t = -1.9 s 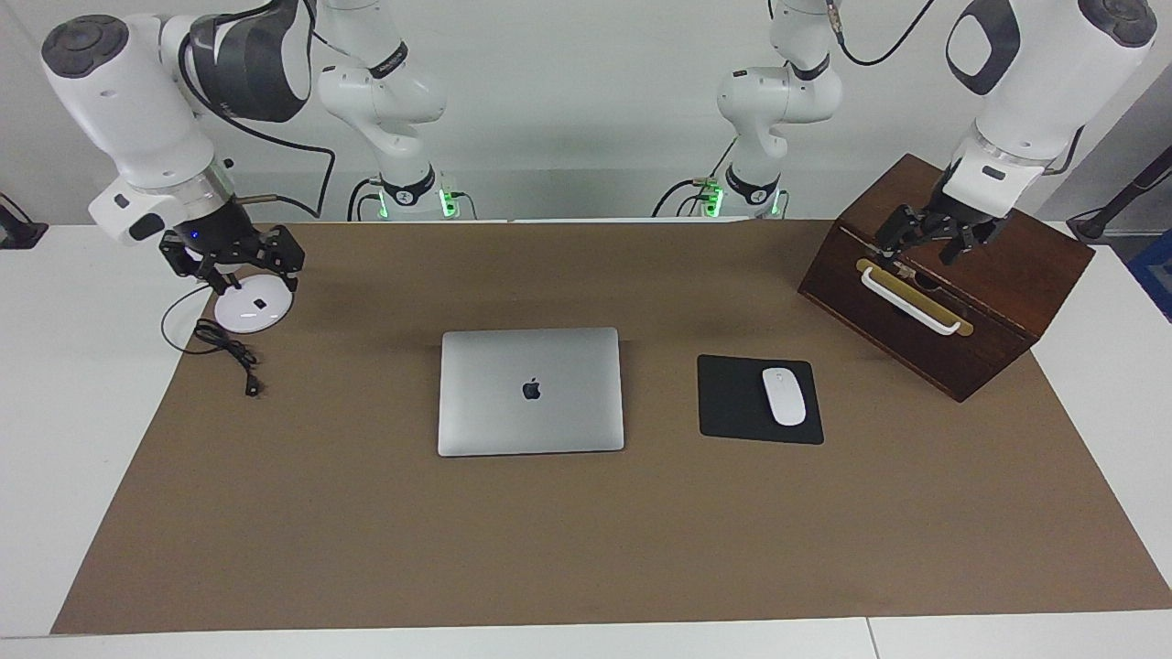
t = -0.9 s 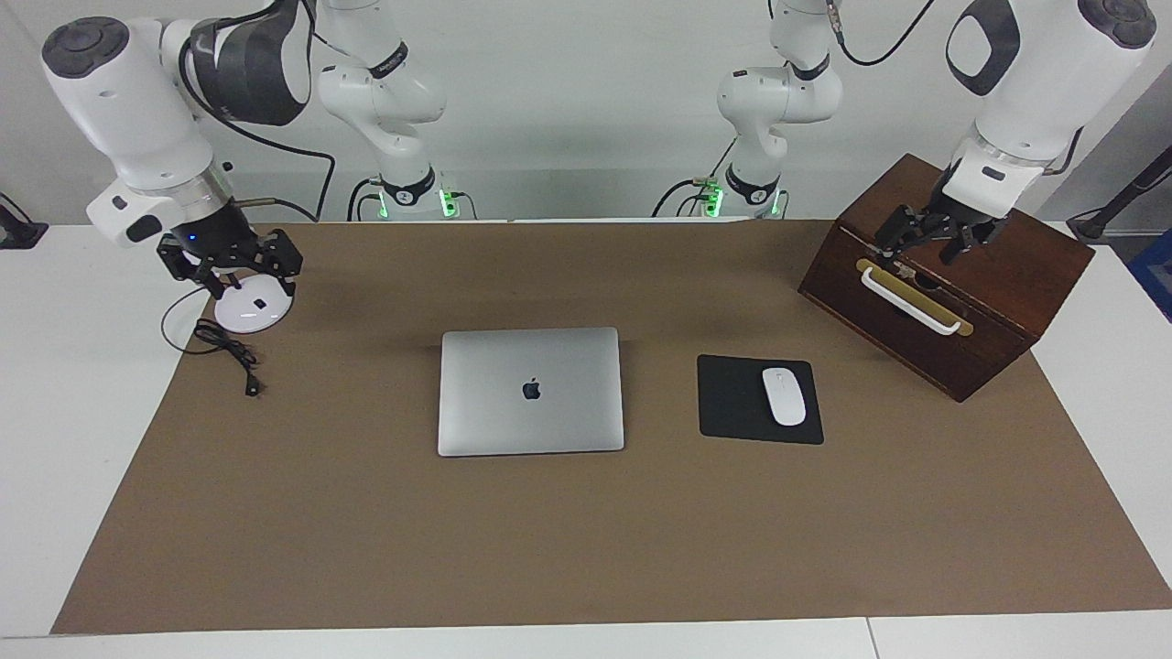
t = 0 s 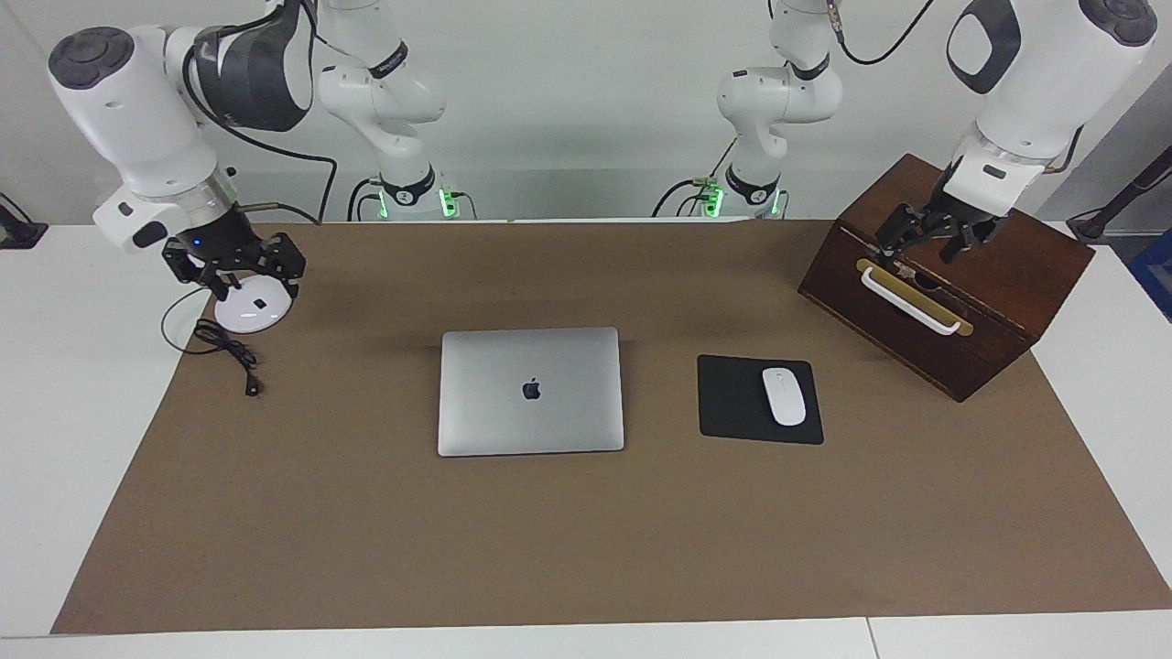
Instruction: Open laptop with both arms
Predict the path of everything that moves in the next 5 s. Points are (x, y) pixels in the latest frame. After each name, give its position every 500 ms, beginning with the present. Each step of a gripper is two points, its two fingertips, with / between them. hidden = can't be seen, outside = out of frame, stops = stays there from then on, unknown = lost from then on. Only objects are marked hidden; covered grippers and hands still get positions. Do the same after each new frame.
robot's left gripper: (887, 262)/(944, 258) (892, 265)/(935, 261) (911, 266)/(912, 266) (883, 283)/(884, 283) (821, 311)/(822, 311) (766, 313)/(766, 313) (719, 299)/(719, 299) (683, 292)/(683, 292) (648, 300)/(649, 300) (632, 315)/(632, 315) (620, 327)/(620, 327)
robot's right gripper: (227, 296)/(292, 293) (226, 296)/(291, 293) (218, 300)/(284, 298) (210, 317)/(275, 314) (250, 353)/(302, 347) (284, 364)/(327, 359) (326, 367)/(369, 361) (374, 366)/(416, 363) (427, 362)/(468, 361) (461, 346)/(501, 345) (479, 334)/(517, 333)

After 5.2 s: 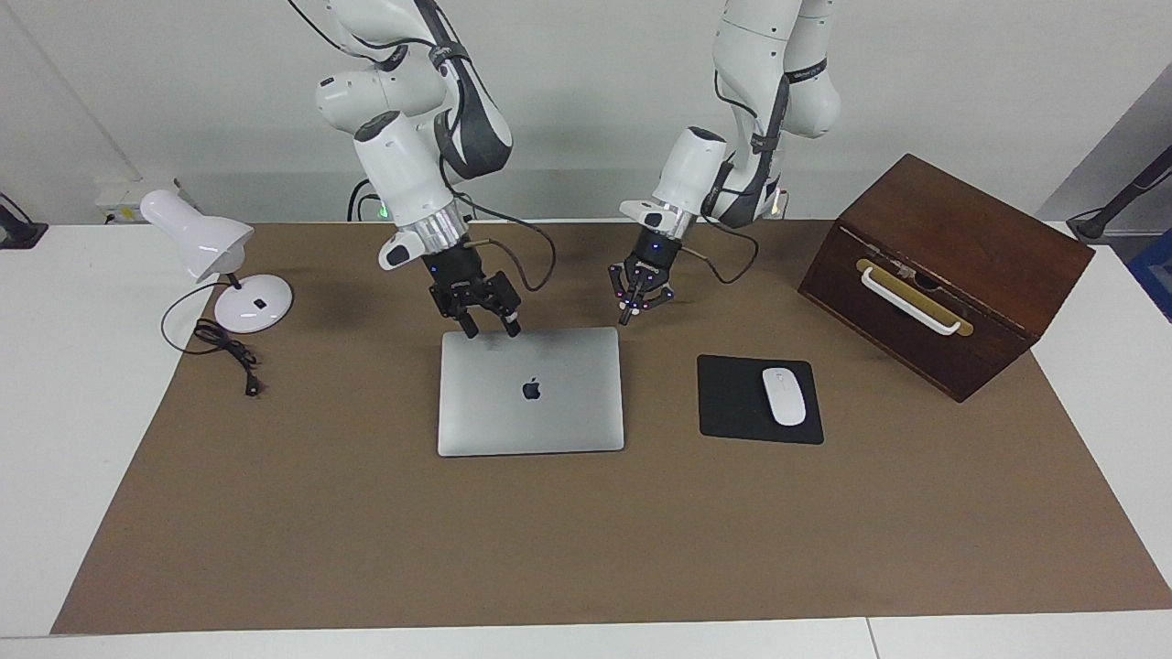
robot's right gripper: (495, 326)/(534, 324) (516, 318)/(554, 314) (519, 326)/(557, 323) (528, 321)/(565, 318) (537, 308)/(573, 306) (530, 303)/(565, 302) (528, 302)/(563, 301) (527, 302)/(562, 302) (525, 306)/(560, 306) (524, 317)/(558, 318) (522, 326)/(556, 328)

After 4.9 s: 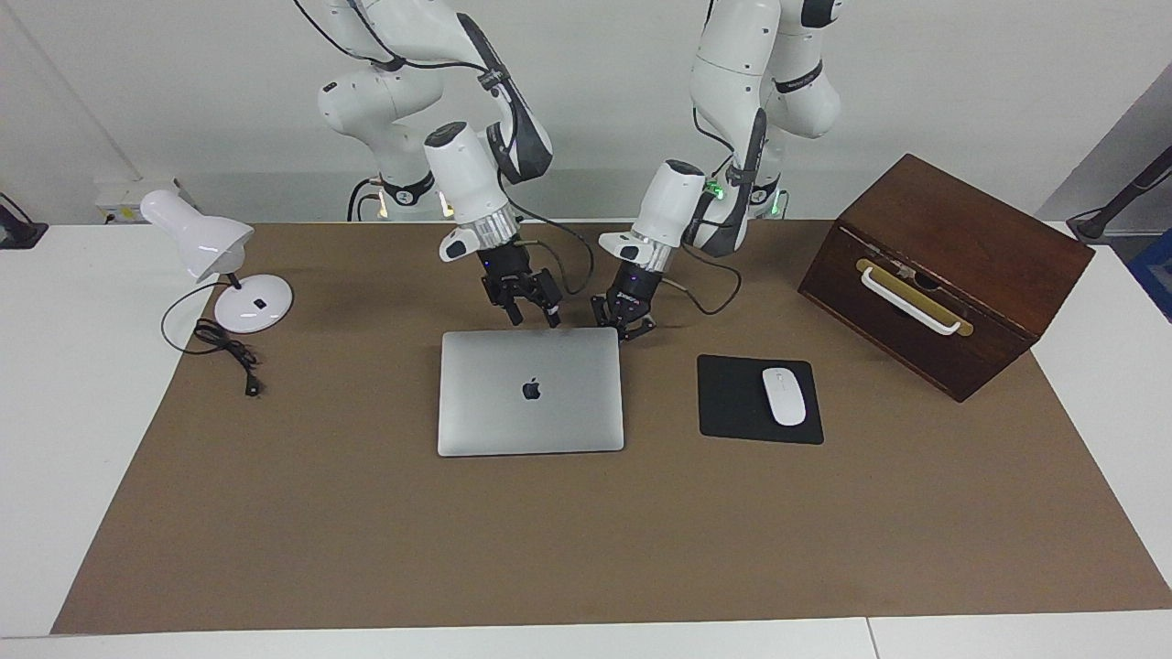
robot's right gripper: (522, 324)/(556, 326) (522, 330)/(556, 333) (530, 329)/(566, 332) (538, 314)/(573, 317) (525, 329)/(560, 333) (520, 342)/(557, 346) (521, 350)/(559, 354) (511, 360)/(553, 363) (500, 370)/(546, 371) (491, 379)/(540, 381) (486, 384)/(537, 385)

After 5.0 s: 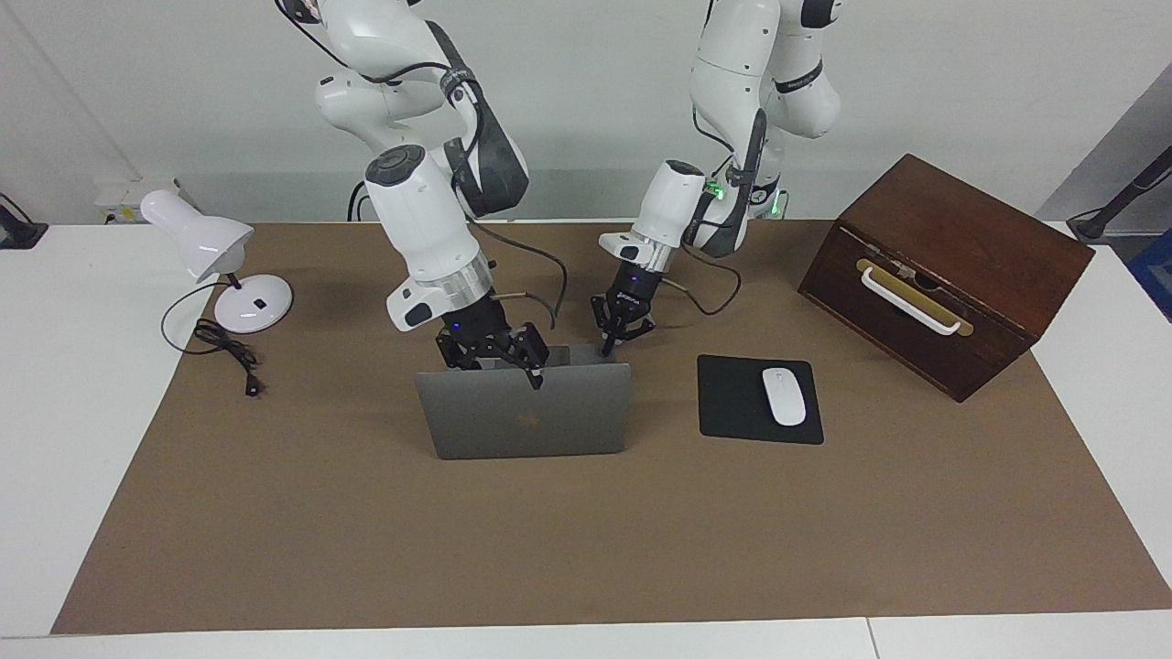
robot's left gripper: (604, 356)/(605, 356) (604, 356)/(605, 356) (604, 356)/(605, 356) (604, 356)/(605, 356) (604, 356)/(605, 356) (604, 356)/(604, 356) (597, 363)/(598, 363) (608, 348)/(608, 348) (641, 320)/(642, 320) (687, 297)/(706, 299) (741, 271)/(798, 271)
robot's right gripper: (485, 384)/(536, 385) (468, 392)/(522, 391) (447, 402)/(504, 400) (431, 410)/(489, 407) (413, 402)/(472, 397) (346, 369)/(407, 363) (237, 307)/(304, 300) (232, 286)/(296, 282) (239, 293)/(303, 289) stops

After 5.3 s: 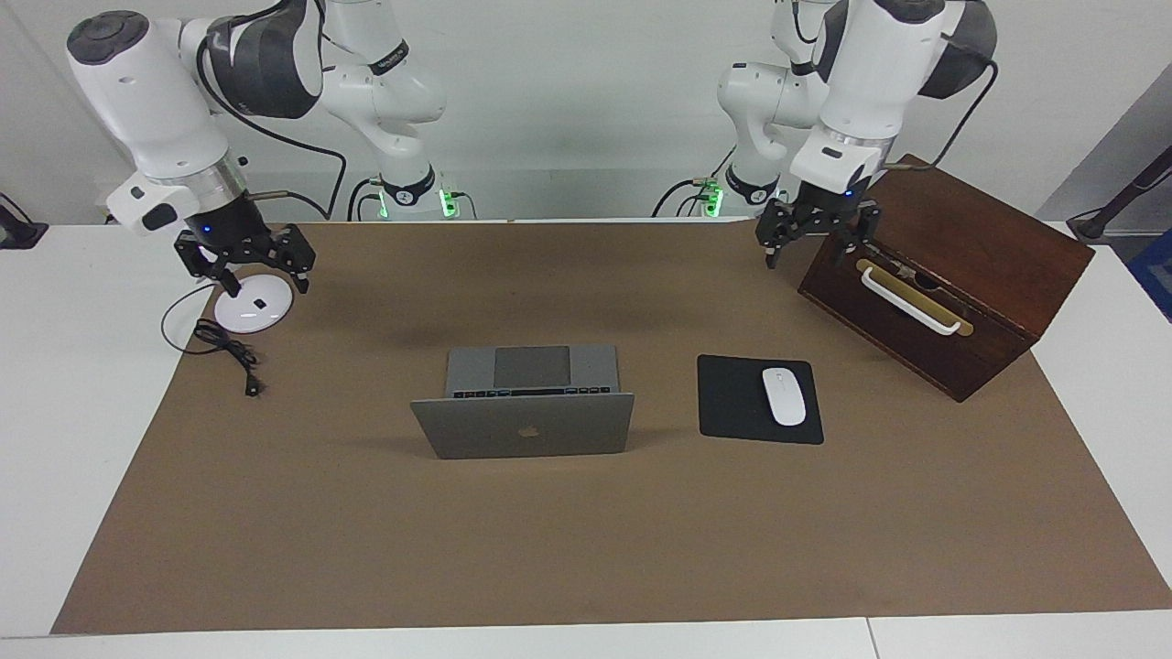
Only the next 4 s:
robot's left gripper: (804, 258)/(864, 255) (908, 223)/(973, 218) (931, 191)/(997, 187) (913, 194)/(977, 191) (904, 223)/(965, 220) (902, 222)/(961, 220) (910, 225)/(970, 222) (902, 226)/(962, 224) (898, 226)/(957, 224)

